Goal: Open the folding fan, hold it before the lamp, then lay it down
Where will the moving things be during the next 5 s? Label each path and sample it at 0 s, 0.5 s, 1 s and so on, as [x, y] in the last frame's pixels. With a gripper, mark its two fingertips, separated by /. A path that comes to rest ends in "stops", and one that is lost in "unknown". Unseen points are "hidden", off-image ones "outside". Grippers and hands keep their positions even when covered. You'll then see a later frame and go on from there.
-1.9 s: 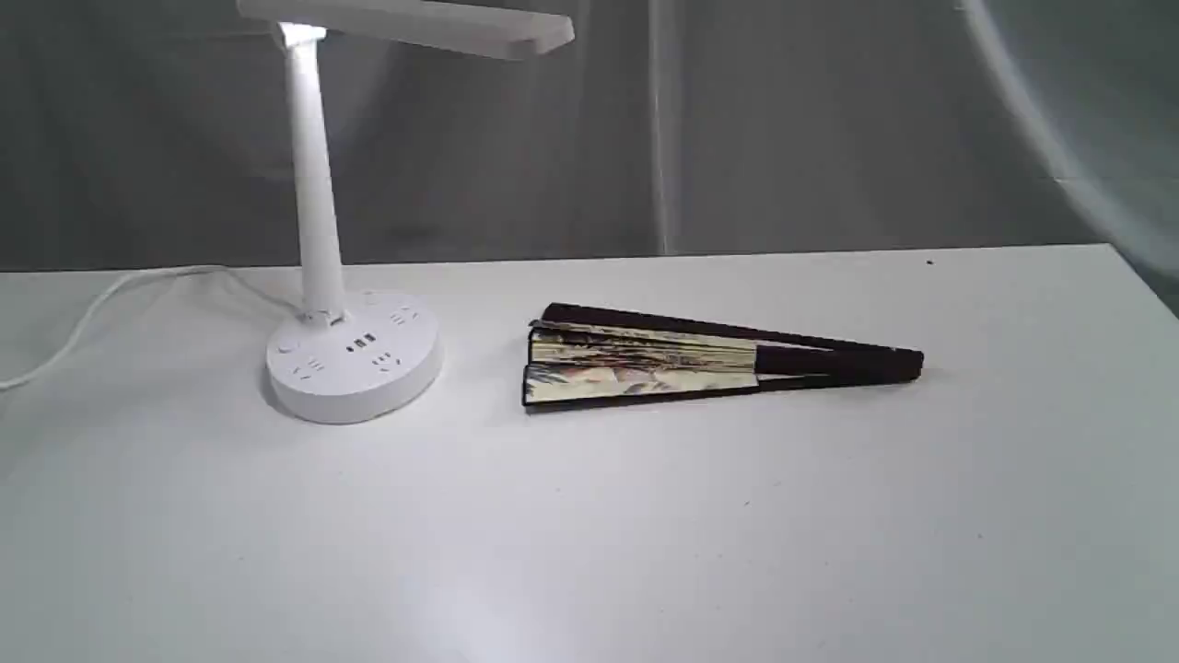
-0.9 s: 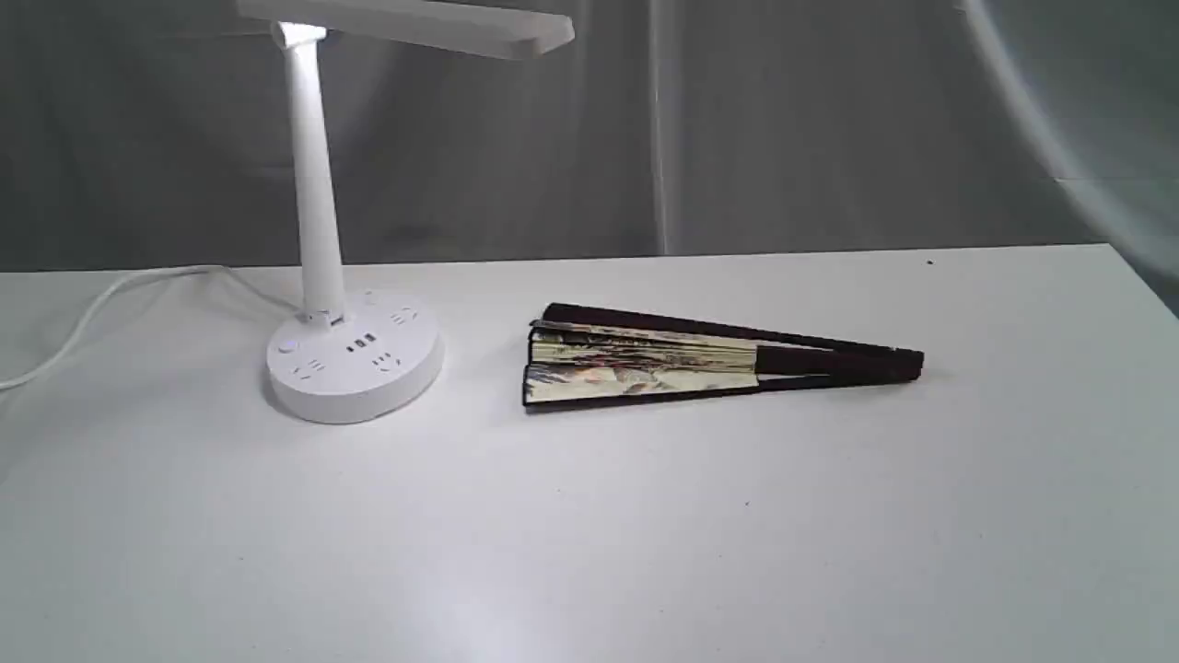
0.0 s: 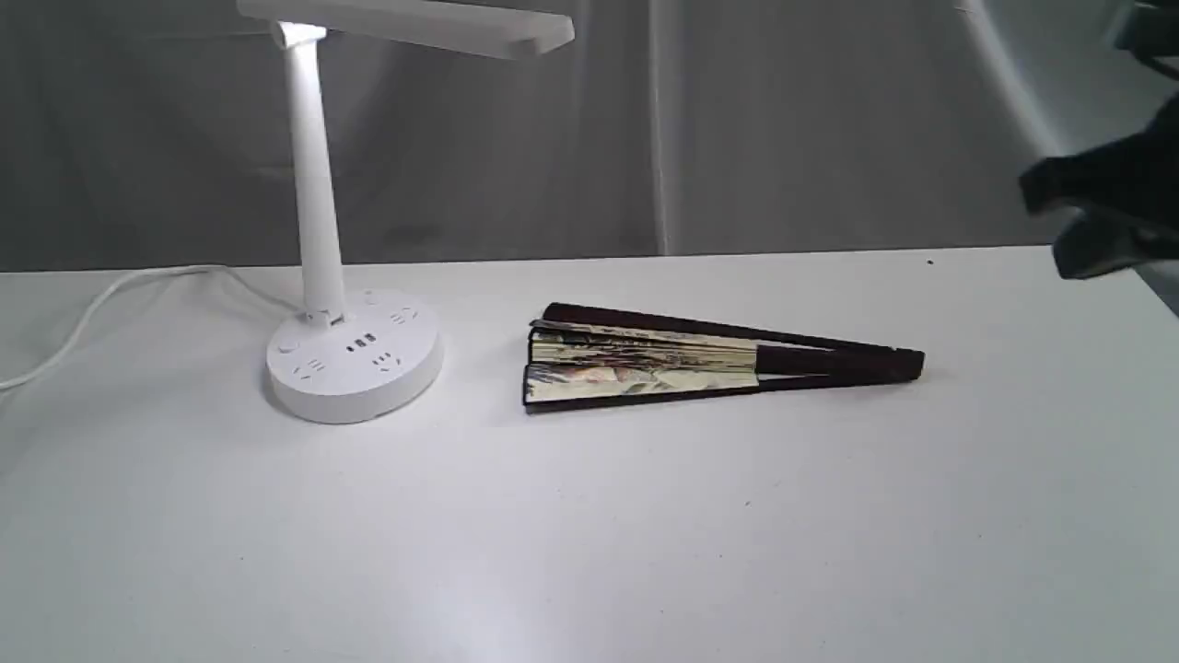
painted folding fan: [693, 361] [693, 361] [693, 361] [692, 371] [691, 381] [698, 361] [689, 362] [665, 389] [659, 391] [654, 393] [637, 382]
robot's right gripper: [1061, 266]/[1061, 266] [813, 176]/[872, 185] [736, 291]/[783, 280] [730, 337]/[758, 332] [739, 377]/[749, 376] [752, 344]/[767, 356] [697, 397]/[713, 405] [667, 405]/[739, 440] [668, 356]/[747, 397] [653, 341]/[704, 394] [670, 380]/[684, 391]

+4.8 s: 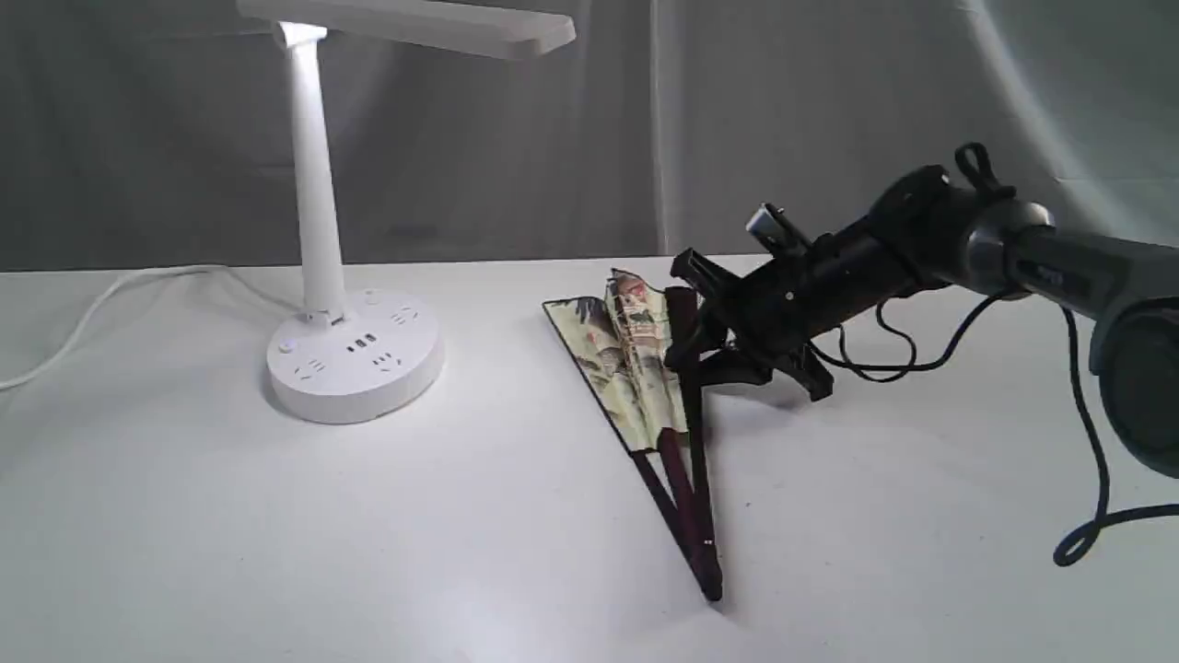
painted folding fan: [650, 394] [618, 365] [585, 336] [550, 320] [511, 323] [472, 326] [472, 326] [472, 326] [471, 325] [467, 320] [460, 310]
robot's left gripper: outside [23, 225]/[31, 221] [110, 356]/[178, 291] [308, 404]/[347, 335] [358, 358]/[393, 298] [271, 327]/[291, 320] [19, 224]/[19, 224] [235, 318]/[235, 318] [208, 469]/[208, 469] [139, 247]/[139, 247] [306, 362]/[306, 357]
robot's right gripper: [665, 371]/[692, 394] [648, 386]/[658, 393] [643, 268]/[648, 273] [528, 261]/[532, 267] [493, 256]/[497, 263] [493, 256]/[497, 263] [493, 256]/[497, 262] [493, 256]/[497, 262] [493, 256]/[497, 262] [490, 249]/[494, 255] [478, 212]/[482, 220]

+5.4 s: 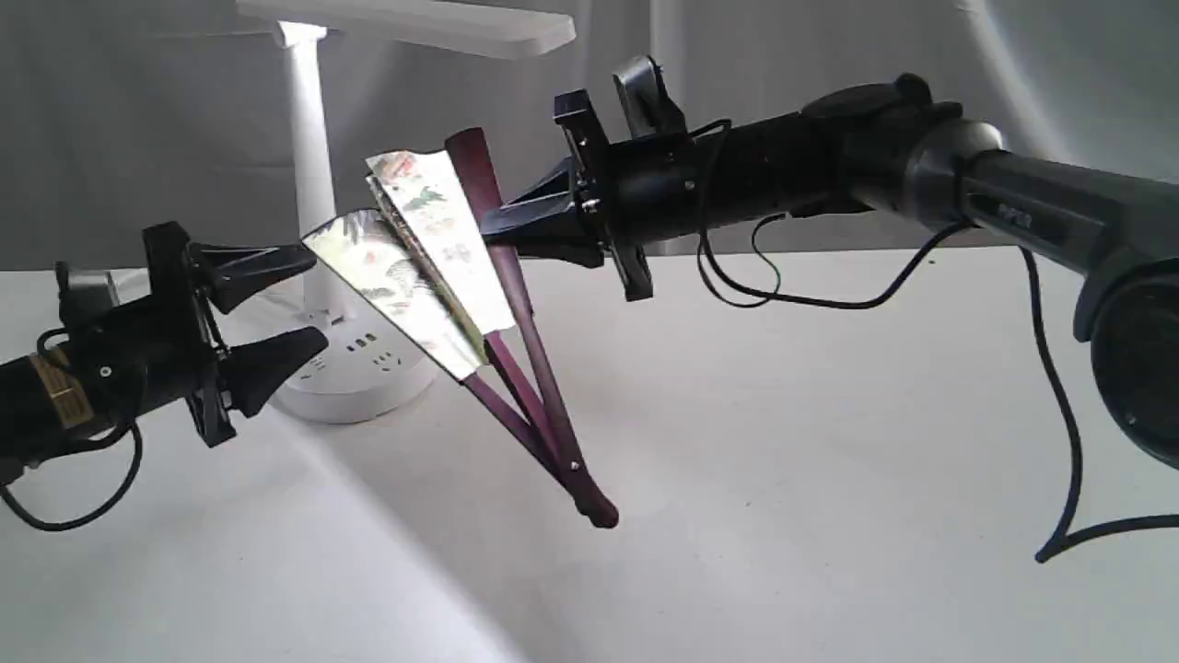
painted folding fan: [455, 302] [451, 300] [447, 297] [439, 311] [432, 330] [424, 348] [430, 376] [436, 403] [443, 415] [452, 412] [465, 393]
robot's left gripper: [325, 336]/[314, 258] [379, 267]/[364, 187] [373, 251]/[368, 214] [371, 259]/[367, 216] [369, 233]/[369, 231] [377, 262]/[377, 261] [390, 320]/[390, 319] [396, 349]/[396, 348] [396, 320]/[396, 319] stops
robot's right gripper: [483, 229]/[487, 236] [483, 230]/[487, 237] [479, 219]/[482, 227] [432, 235]/[436, 242] [438, 229]/[444, 243] [422, 195]/[451, 259] [429, 237]/[468, 296] [448, 284]/[517, 349] [446, 186]/[492, 278] [430, 247]/[462, 300] [449, 273]/[451, 277]

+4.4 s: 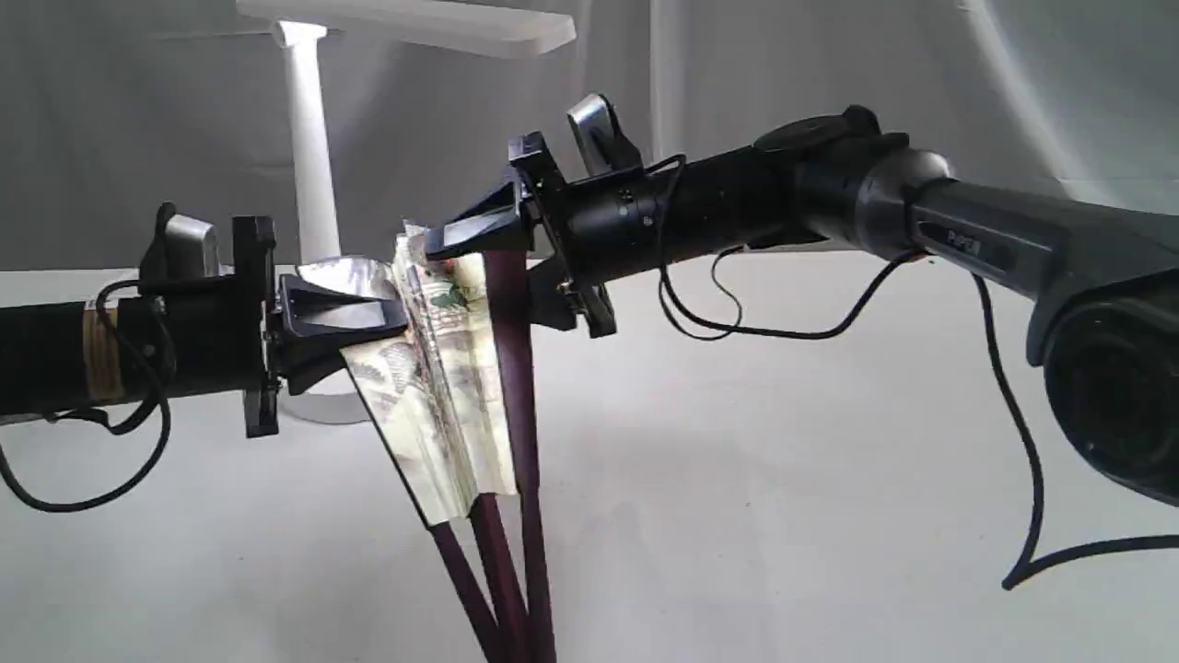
painted folding fan: [449, 416] [462, 397] [476, 378] [493, 352] [513, 311] [535, 277] [557, 248] [582, 223] [597, 213] [596, 228] [590, 248]
robot's left gripper: [408, 323]/[408, 322] [403, 321]/[403, 320] [401, 307]/[401, 306] [396, 297]/[396, 296] [392, 287]/[392, 286] [337, 272]/[337, 271] [336, 267]/[336, 266] [336, 266]/[336, 264] [334, 262]/[334, 260] [336, 299]/[336, 297] [335, 332]/[335, 330]
robot's right gripper: [430, 241]/[466, 303] [446, 274]/[448, 278] [487, 244]/[488, 248] [561, 207]/[562, 212] [631, 177]/[632, 181] [714, 142]/[714, 146] [787, 114]/[787, 119] [849, 107]/[848, 112] [887, 106]/[887, 111] [893, 119]/[893, 124] [895, 126]/[895, 131]

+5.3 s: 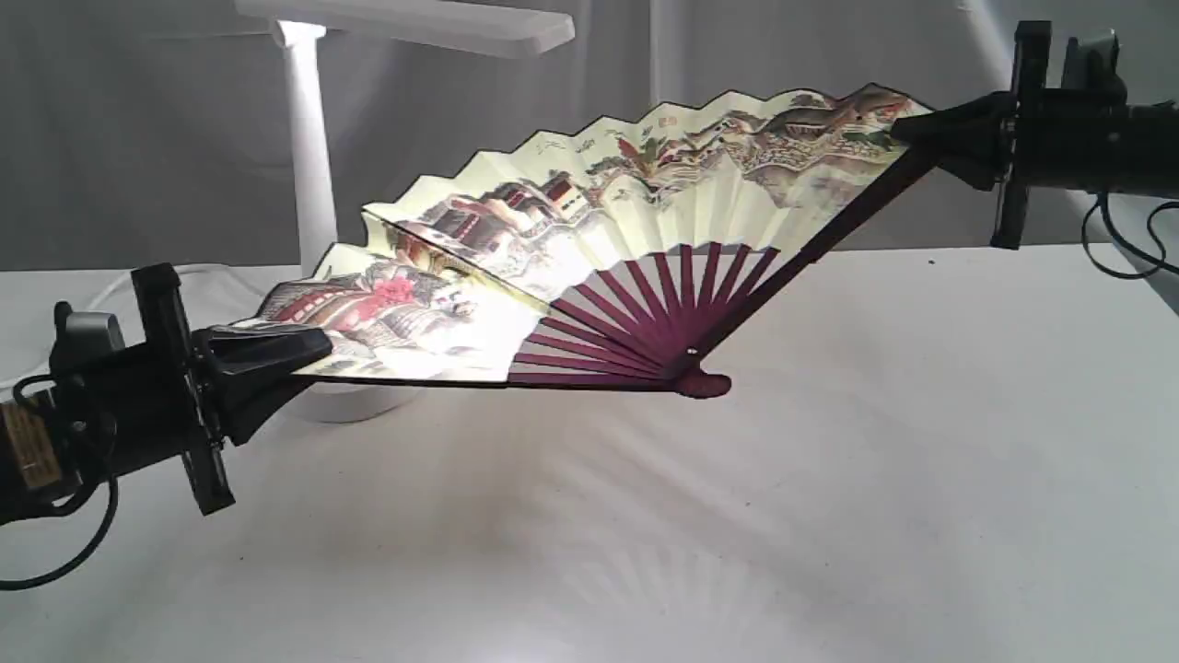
painted folding fan: [586, 254] [573, 255] [561, 256] [551, 254] [546, 260] [544, 274] [541, 280] [535, 275] [530, 270] [531, 287] [534, 309]
robot's left gripper: [332, 353]/[331, 351] [319, 366]/[318, 364] [309, 395]/[309, 393] [297, 375]/[297, 373] [300, 417]/[300, 415] [302, 427]/[301, 425] [303, 463]/[303, 461] [312, 482]/[312, 480] [303, 467]/[303, 465] [292, 452]/[292, 450] [297, 492]/[298, 491]
robot's right gripper: [896, 129]/[896, 134] [906, 130]/[906, 134] [906, 130]/[905, 134] [906, 128]/[906, 132] [906, 131]/[905, 135] [905, 132]/[905, 136] [903, 137]/[903, 141] [902, 156]/[902, 160] [885, 132]/[884, 136] [875, 124]/[875, 128] [867, 179]/[868, 183]

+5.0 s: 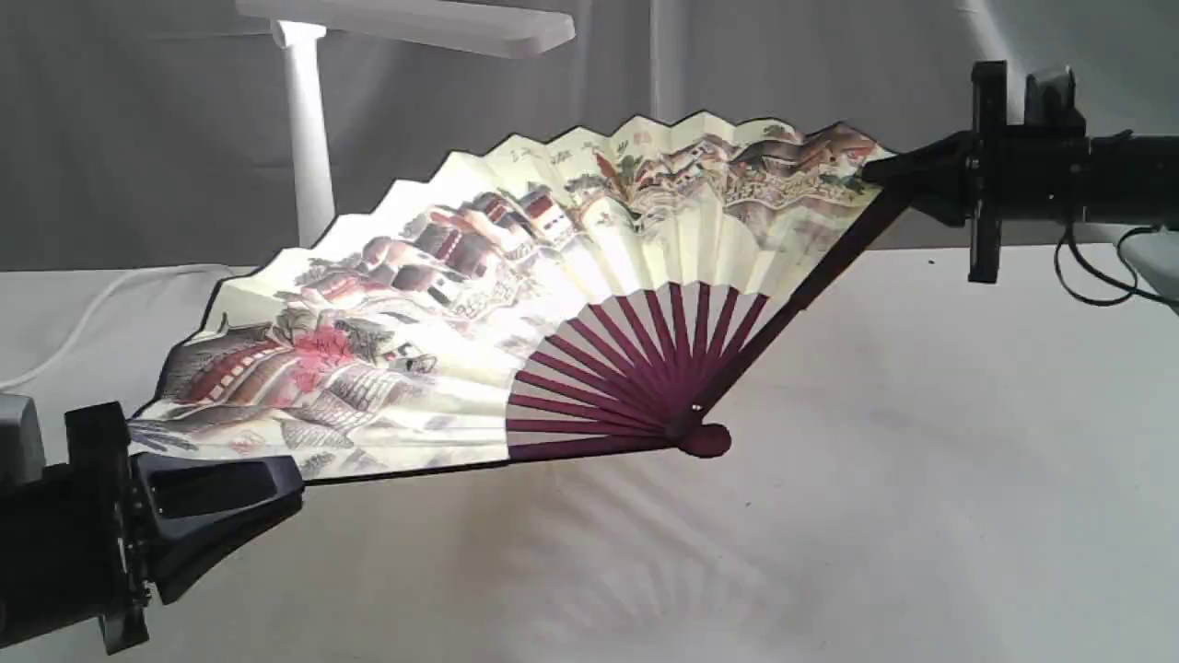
painted folding fan: [534, 309] [566, 352] [599, 394] [606, 411] [696, 424] stops
robot's left gripper: [297, 492]/[298, 491] [327, 554]/[327, 551] [363, 557]/[363, 554] [368, 564]/[368, 561] [356, 615]/[363, 536] [317, 625]/[323, 559] [278, 539]/[286, 510] [155, 385]/[155, 385] outside outside outside
robot's right gripper: [867, 179]/[868, 183] [871, 256]/[872, 260] [921, 304]/[922, 307] [934, 341]/[936, 345] [965, 302]/[998, 381] [998, 262]/[1071, 334] [1067, 216]/[1145, 252] [1061, 92]/[1062, 92] outside outside outside

